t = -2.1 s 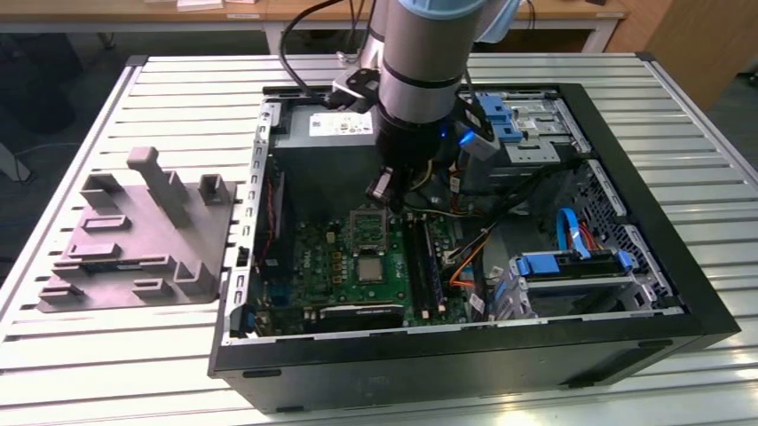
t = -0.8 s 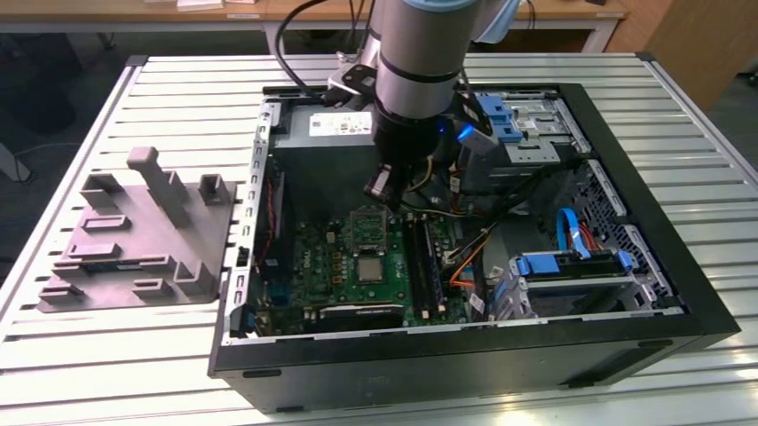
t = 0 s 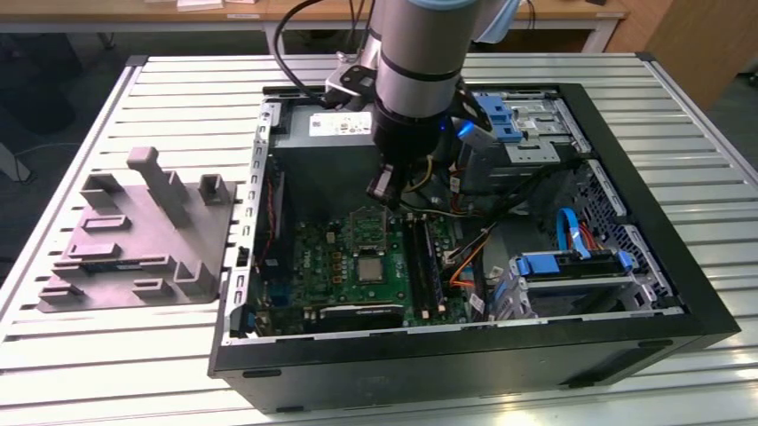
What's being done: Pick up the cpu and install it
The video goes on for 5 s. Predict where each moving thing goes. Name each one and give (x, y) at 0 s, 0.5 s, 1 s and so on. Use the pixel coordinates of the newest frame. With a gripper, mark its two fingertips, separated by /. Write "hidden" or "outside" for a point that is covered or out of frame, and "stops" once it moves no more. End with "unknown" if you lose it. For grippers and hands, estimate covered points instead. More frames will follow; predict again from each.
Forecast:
gripper: (393, 208)/(392, 208) (393, 206)/(392, 206) (393, 205)/(392, 205) (392, 205)/(392, 206) (392, 205)/(392, 205) (391, 206)/(390, 207) (391, 209)/(390, 210) (391, 213)/(391, 213) (391, 217)/(391, 217) (391, 222)/(391, 222) (391, 226)/(391, 226)

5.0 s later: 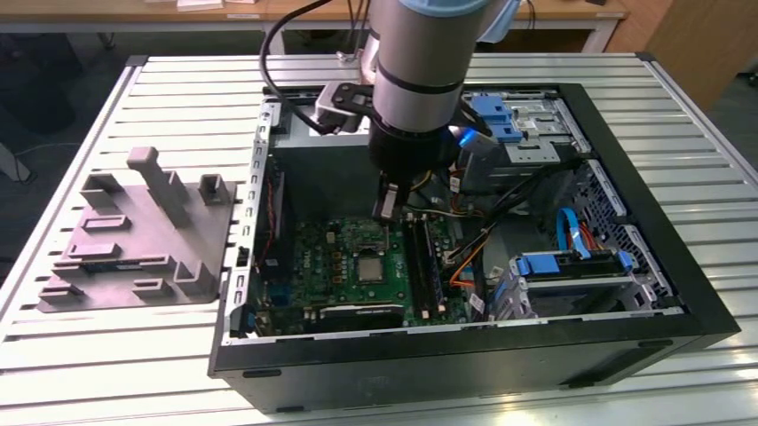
metal CPU socket load plate: (368, 239) (369, 258) (370, 270) stops
gripper: (391, 226)/(391, 226) (391, 230)/(391, 230) (391, 234)/(391, 235) (390, 239)/(390, 239) (389, 240)/(389, 240) (389, 240)/(389, 240) (389, 240)/(389, 240) (394, 240)/(394, 240) (404, 236)/(404, 236) (408, 228)/(408, 229) (409, 221)/(409, 221)

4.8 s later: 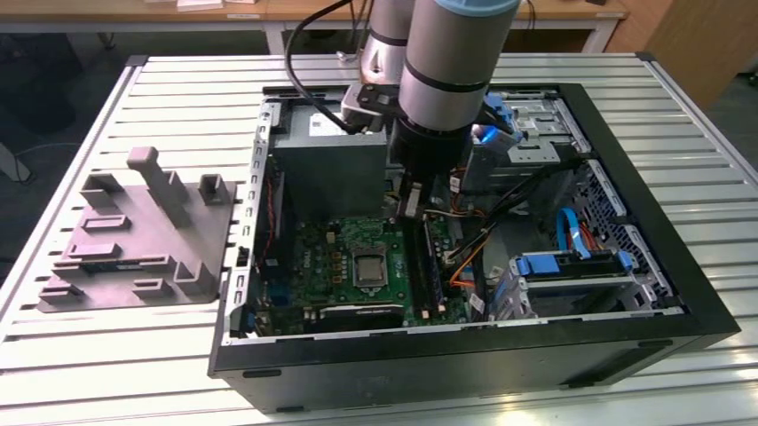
gripper: (409, 224)/(409, 224) (408, 217)/(408, 217) (406, 211)/(406, 212) (399, 211)/(399, 211) (398, 214)/(398, 214) (398, 220)/(398, 220) (397, 225)/(397, 226) (397, 226)/(397, 226) (397, 226)/(397, 227) (397, 229)/(397, 229) (397, 234)/(397, 234)

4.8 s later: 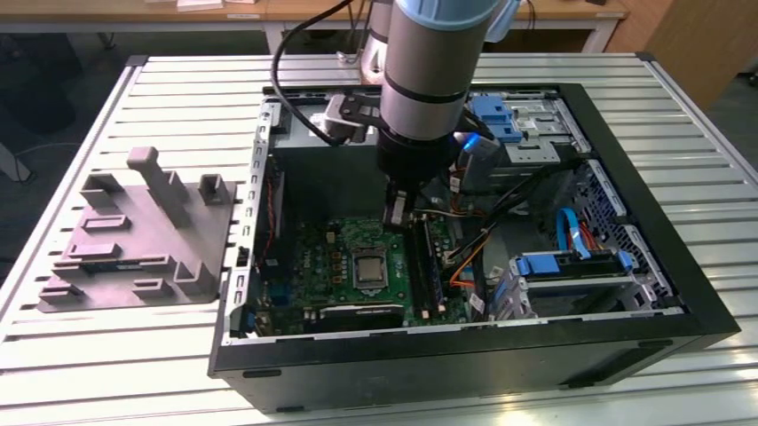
thin metal socket lever: (387, 240) (387, 243) (387, 245) (387, 247) (387, 248) (387, 250) (388, 252) (388, 254) (388, 257) stops
gripper: (397, 232)/(397, 232) (396, 238)/(396, 238) (397, 245)/(397, 246) (397, 248)/(397, 249) (398, 250)/(398, 250) (398, 253)/(398, 254) (398, 255)/(398, 256) (399, 258)/(399, 259) (399, 261)/(399, 261) stops

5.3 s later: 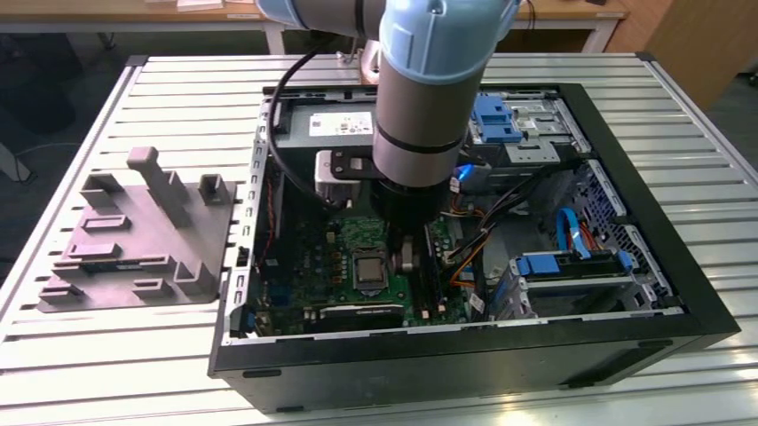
gripper: (397, 268)/(397, 268) (398, 273)/(398, 273) (398, 276)/(398, 277) (398, 278)/(398, 278) (398, 279)/(398, 280) (398, 282)/(398, 282) stops

